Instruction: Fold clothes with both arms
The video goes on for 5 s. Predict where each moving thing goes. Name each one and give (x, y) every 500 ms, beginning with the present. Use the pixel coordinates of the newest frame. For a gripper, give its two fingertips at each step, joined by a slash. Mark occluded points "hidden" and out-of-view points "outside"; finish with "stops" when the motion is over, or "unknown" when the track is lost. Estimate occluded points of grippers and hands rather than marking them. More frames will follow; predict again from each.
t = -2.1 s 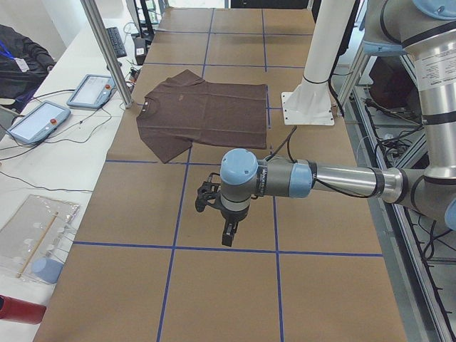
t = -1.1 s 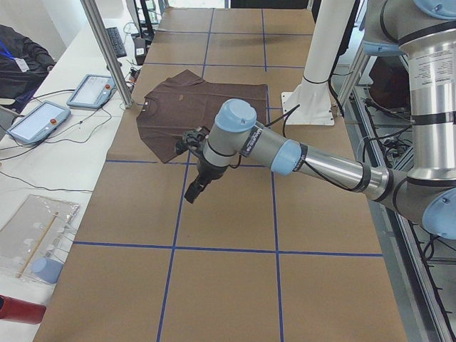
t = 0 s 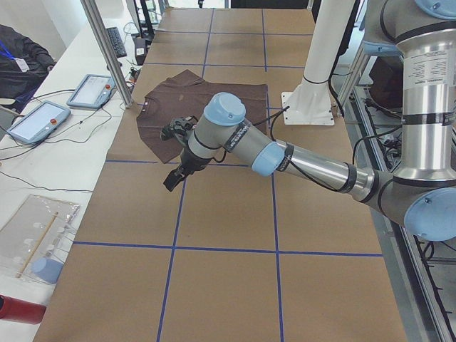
robot's right gripper: (201, 8)/(200, 5) (191, 26)/(191, 22) (188, 52)/(189, 48) (185, 63)/(186, 59) (185, 69)/(186, 64) (186, 71)/(187, 66) (186, 72)/(187, 68) (186, 72)/(187, 68) stops

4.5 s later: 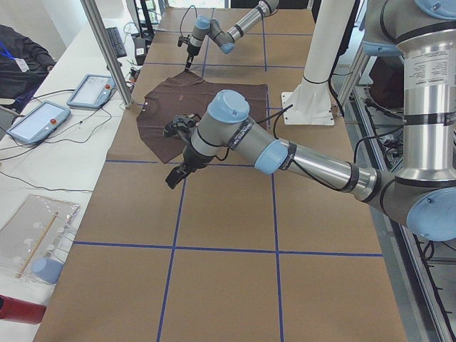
robot's left gripper: (171, 186)/(191, 171) (171, 186)/(191, 172) (171, 187)/(191, 172) (171, 188)/(191, 173) (171, 187)/(190, 172) (167, 171)/(187, 158) (170, 154)/(183, 139) (168, 150)/(174, 139) (160, 155)/(163, 147) (158, 159)/(161, 152) (160, 164)/(163, 157)
robot's right gripper: (186, 72)/(186, 69) (184, 71)/(184, 71) (179, 73)/(179, 73) (179, 82)/(179, 82) (177, 84)/(180, 80) (172, 63)/(175, 55) (175, 39)/(176, 32) (186, 24)/(184, 18) (190, 18)/(188, 12) stops

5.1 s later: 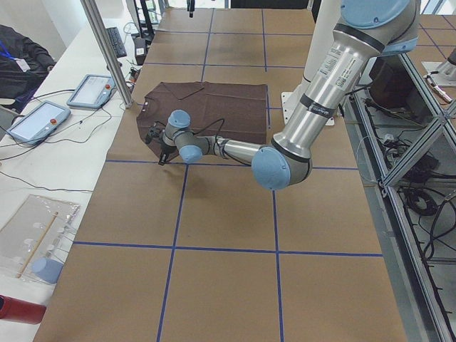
robot's left gripper: (161, 164)/(163, 158) (163, 165)/(165, 159) (163, 164)/(165, 158) (163, 163)/(164, 158) (162, 163)/(164, 158) (163, 159)/(163, 158) (166, 142)/(166, 141) (174, 122)/(174, 121) (178, 121)/(178, 118) (181, 117)/(186, 105) (201, 119)/(206, 106)
robot's right gripper: (191, 18)/(189, 12) (191, 18)/(189, 12) (191, 18)/(189, 12) (191, 18)/(189, 12) (191, 18)/(189, 12) (191, 18)/(189, 12) (191, 18)/(189, 12) (191, 18)/(189, 12) (191, 18)/(189, 12) (194, 21)/(192, 16) (215, 34)/(214, 29)

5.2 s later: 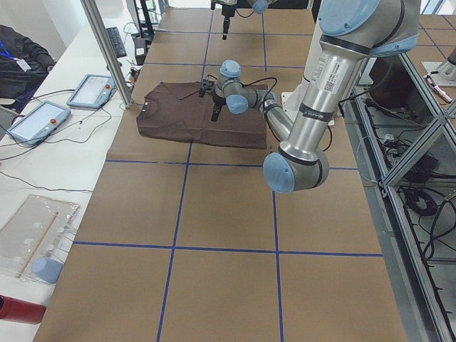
robot's left gripper: (214, 121)/(218, 107) (238, 129)/(240, 115) (257, 140)/(256, 131) (263, 148)/(262, 141) (268, 150)/(267, 143) (268, 146)/(268, 146) (269, 150)/(268, 143) stops
robot's right gripper: (224, 41)/(225, 36) (246, 58)/(247, 54) (257, 66)/(259, 61) stops

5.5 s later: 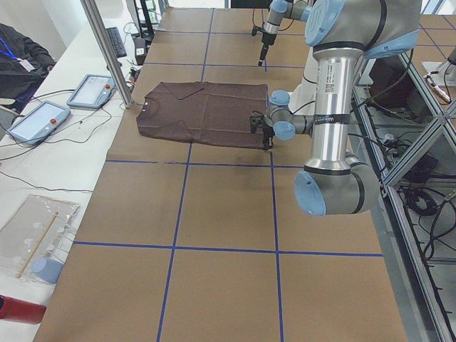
robot's left gripper: (265, 150)/(264, 143) (263, 149)/(263, 143) (262, 146)/(262, 143) (261, 141)/(261, 141) (262, 135)/(262, 134) stops
robot's right gripper: (259, 66)/(260, 62) (259, 66)/(260, 61) (259, 65)/(260, 61) (261, 67)/(263, 63) (265, 79)/(268, 74) (265, 85)/(268, 80) (262, 86)/(265, 81) stops

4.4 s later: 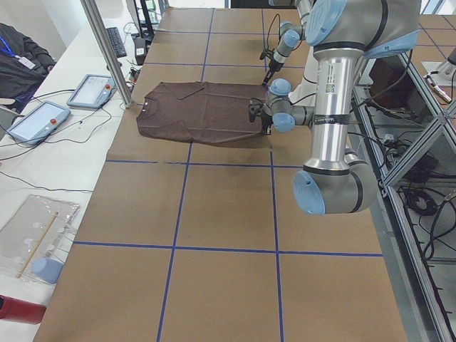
brown T-shirt: (202, 113) (202, 112) (202, 112) (202, 112) (214, 107) (226, 103) (222, 104) (217, 106) (209, 106) stops
robot's left gripper: (262, 134)/(262, 134) (262, 133)/(262, 133) (262, 133)/(262, 132) (262, 132)/(262, 132) (266, 125)/(266, 124) (281, 105)/(281, 105) (277, 102)/(277, 101) (236, 105)/(236, 104) (204, 113)/(204, 113) (188, 121)/(189, 120) (183, 124)/(183, 124)
robot's right gripper: (263, 86)/(264, 84) (263, 86)/(264, 84) (263, 86)/(264, 84) (262, 84)/(262, 84) (262, 71)/(262, 71) (274, 48)/(274, 48) (267, 44)/(267, 44) (243, 46)/(243, 46) (220, 59)/(220, 58) (207, 67)/(207, 67) (201, 69)/(201, 69)

